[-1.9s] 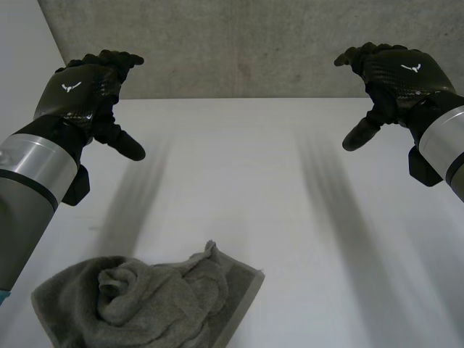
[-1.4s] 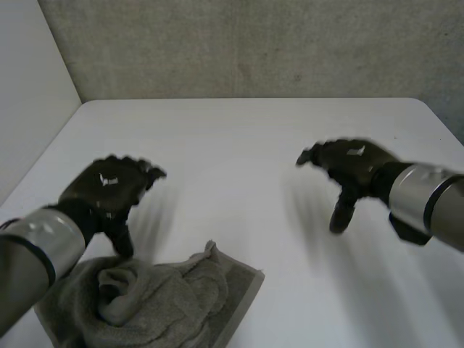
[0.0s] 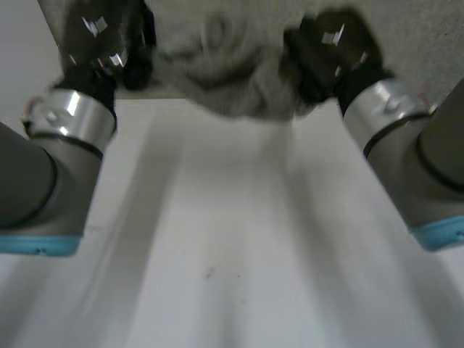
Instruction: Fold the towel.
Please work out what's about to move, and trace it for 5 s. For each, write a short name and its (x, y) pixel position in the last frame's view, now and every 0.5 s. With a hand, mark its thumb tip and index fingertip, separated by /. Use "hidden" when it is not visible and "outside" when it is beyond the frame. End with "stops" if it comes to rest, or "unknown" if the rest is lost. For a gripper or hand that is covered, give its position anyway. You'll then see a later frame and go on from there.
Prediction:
gray towel: (231, 70) (239, 229) (246, 236) (246, 236) (246, 236) (253, 147) (260, 72) (265, 142) (269, 199) stops
left robot hand: (139, 81)/(151, 55) (173, 238)/(188, 213) (175, 204)/(190, 150) (205, 205)/(222, 165) (211, 221)/(231, 190) (183, 121)/(197, 99) (158, 40)/(168, 21) (182, 153)/(201, 111) (197, 245)/(224, 188) (178, 256)/(201, 212) (182, 256)/(198, 227)
right robot hand: (307, 97)/(290, 65) (307, 239)/(284, 208) (342, 227)/(322, 163) (367, 240)/(346, 181) (350, 233)/(329, 185) (360, 132)/(345, 99) (372, 50)/(363, 30) (370, 142)/(358, 121) (370, 215)/(356, 194) (378, 216)/(364, 195) (382, 216)/(368, 196)

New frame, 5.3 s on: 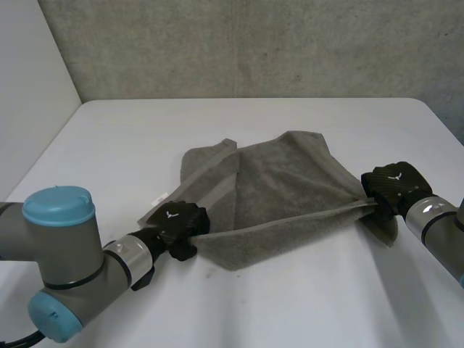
gray towel: (267, 199) (278, 190) (281, 203) (262, 84) (261, 144) (263, 187) (263, 188) (263, 190) (258, 175) (258, 182) (258, 189)
left robot hand: (193, 251)/(203, 232) (168, 175)/(183, 154) (133, 116)/(154, 90) (118, 82)/(135, 56) (131, 186)/(150, 159) (144, 238)/(162, 210) (148, 235)/(164, 208) (152, 232)/(165, 206) (109, 204)/(121, 181) (124, 197)/(136, 174) (138, 189)/(150, 168)
right robot hand: (382, 216)/(368, 196) (401, 161)/(385, 140) (416, 109)/(394, 83) (397, 80)/(380, 51) (372, 176)/(354, 152) (364, 225)/(346, 203) (369, 224)/(352, 202) (374, 223)/(358, 201) (385, 202)/(369, 179) (374, 194)/(357, 172) (362, 186)/(345, 166)

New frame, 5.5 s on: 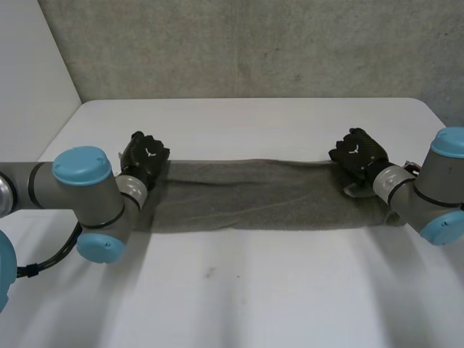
gray towel: (257, 196) (257, 196) (257, 197) (257, 197) (257, 197) (257, 197) (257, 197) (257, 197) (276, 199) (283, 200) (253, 204)
left robot hand: (153, 182)/(165, 161) (149, 181)/(161, 154) (145, 179)/(158, 147) (97, 179)/(109, 137) (104, 209)/(118, 166) (108, 227)/(121, 196) (105, 239)/(118, 213) (98, 238)/(117, 188) (108, 236)/(125, 182) (106, 237)/(123, 180) (106, 231)/(124, 172)
right robot hand: (351, 178)/(334, 159) (364, 169)/(346, 134) (377, 159)/(359, 109) (388, 189)/(370, 138) (392, 231)/(372, 177) (401, 227)/(384, 191) (416, 218)/(403, 196) (429, 230)/(414, 190) (433, 209)/(422, 181) (363, 162)/(347, 139) (225, 189)/(202, 162)

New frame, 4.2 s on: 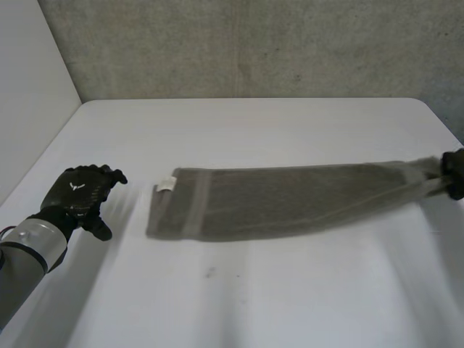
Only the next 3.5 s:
gray towel: (289, 199) (279, 200) (236, 207) (233, 210) (240, 212) (239, 220) (238, 228) (238, 228)
left robot hand: (108, 236)/(125, 182) (105, 237)/(123, 179) (107, 226)/(125, 167) (166, 228)/(184, 167) (167, 239)/(186, 179) (160, 210)/(176, 146) (181, 176)/(194, 112) (203, 256)/(208, 205)
right robot hand: (453, 195)/(444, 175) (302, 140)/(283, 116) (174, 221)/(148, 193) (308, 245)/(279, 191) (326, 228)/(314, 204) (222, 220)/(203, 197) (268, 211)/(244, 145) (276, 255)/(256, 202)

